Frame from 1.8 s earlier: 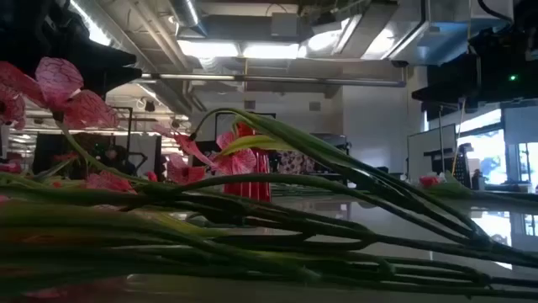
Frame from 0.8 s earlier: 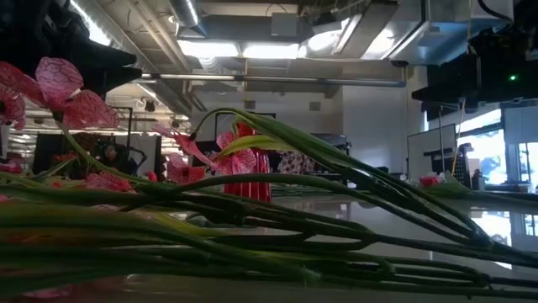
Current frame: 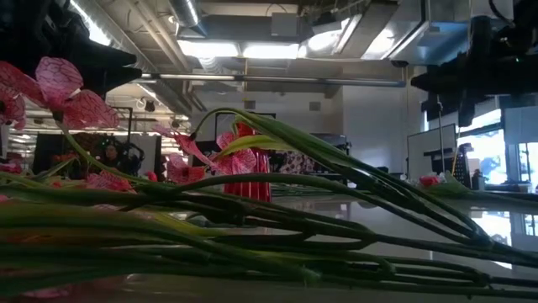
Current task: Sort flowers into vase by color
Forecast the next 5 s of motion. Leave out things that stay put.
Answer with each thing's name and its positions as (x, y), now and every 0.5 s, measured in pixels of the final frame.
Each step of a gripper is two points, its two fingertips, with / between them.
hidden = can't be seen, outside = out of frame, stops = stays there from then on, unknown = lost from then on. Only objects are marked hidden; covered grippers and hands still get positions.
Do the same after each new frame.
red tulip: (477, 193) (477, 193) (477, 193) (477, 193) (474, 189) (462, 183) (422, 168) (406, 146) (420, 175) (433, 199) (433, 199)
robot's right gripper: (407, 87)/(407, 87) (378, 98)/(380, 104) (384, 150)/(397, 149) (440, 183)/(457, 178) (445, 200)/(458, 197) (429, 179)/(433, 178) (395, 174)/(397, 175) (367, 147)/(369, 149) (401, 204)/(403, 206) (401, 179)/(404, 181) (393, 204)/(396, 200)

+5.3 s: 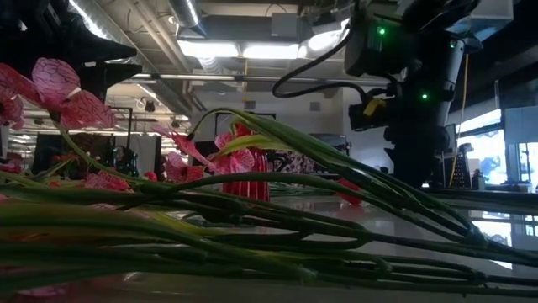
red tulip: (433, 199) (379, 122) hidden (251, 29) (256, 35) (254, 47) (244, 63) (234, 73) (224, 80) stops
robot's right gripper: (390, 218)/(391, 212) (336, 146)/(337, 146) outside outside outside outside (235, 33)/(244, 42) (269, 62)/(278, 71) (296, 131)/(307, 130) (298, 185)/(304, 183) (297, 193)/(300, 193)

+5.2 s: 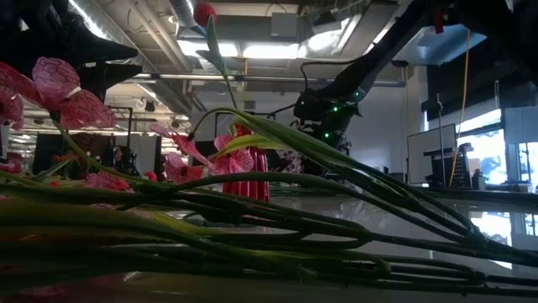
red tulip: (304, 189) (304, 189) (306, 160) (341, 135) (422, 181) (456, 200) (458, 201) (391, 111) hidden hidden (257, 46)
robot's right gripper: (296, 191)/(300, 190) (289, 192)/(292, 191) (288, 172)/(289, 172) (332, 98)/(332, 98) (441, 171)/(442, 171) (452, 191)/(460, 192) (423, 215)/(431, 215) (352, 128)/(353, 129) outside outside outside

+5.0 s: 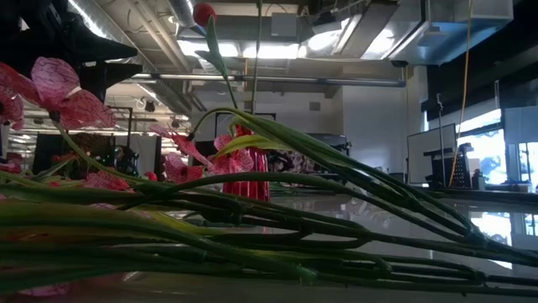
red tulip: (257, 46) (250, 56) (244, 65) (237, 74) stops
red tulip: (122, 183) (122, 183) (122, 183) (122, 183) (122, 183) (122, 183) (122, 183) (122, 183) (123, 184) (136, 156) hidden
robot's left gripper: (142, 69)/(138, 55) (142, 69)/(138, 55) (142, 68)/(138, 55) (142, 59)/(137, 45) (144, 50)/(140, 35) (143, 109)/(153, 104) (127, 160)/(142, 157) (129, 175)/(147, 172) (131, 187)/(149, 187) (151, 178)/(152, 178) (168, 57)/(168, 57)
robot's right gripper: outside (242, 7)/(242, 9) (238, 21)/(248, 36) outside outside outside outside outside outside outside outside

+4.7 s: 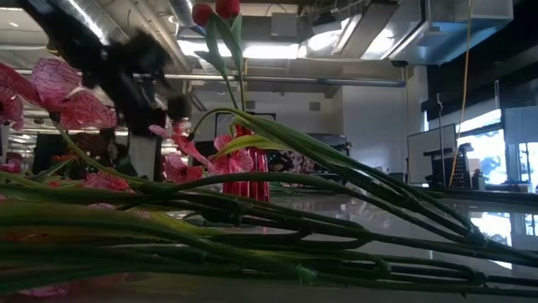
red tulip: (143, 137) hidden hidden hidden hidden hidden hidden (255, 42) (266, 15) (266, 35) (264, 52)
robot's left gripper: (164, 139)/(165, 139) (159, 5)/(159, 4) outside outside outside outside outside outside (205, 61)/(213, 48) (218, 92)/(228, 84) (218, 63)/(227, 50)

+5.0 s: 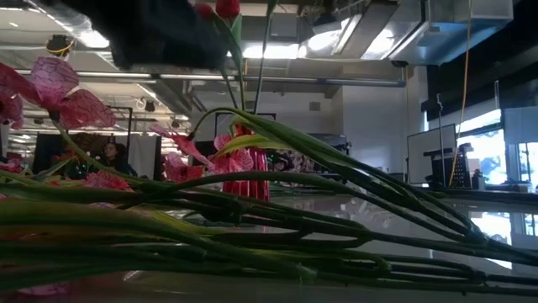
red tulip: (264, 52) (266, 62) (271, 72) stops
white tulip: (450, 193) (450, 193) (450, 193) (450, 193) (450, 193) (450, 193) (423, 154) hidden hidden hidden hidden
robot's left gripper: (218, 63)/(227, 50) (209, 11)/outside (208, 13)/outside (203, 13)/outside (206, 18)/outside (205, 17)/outside (205, 18)/outside (207, 20)/(215, 1) (219, 35)/(229, 21) (226, 41)/(236, 27) (227, 39)/(238, 24)
robot's right gripper: outside (263, 19)/(273, 33) (327, 27)/(332, 44) (394, 110)/(401, 105) (411, 181)/(419, 177) (410, 204)/(415, 202) (395, 168)/(397, 168) (402, 44)/(402, 45) outside outside/(515, 0) (495, 13)/(495, 13)

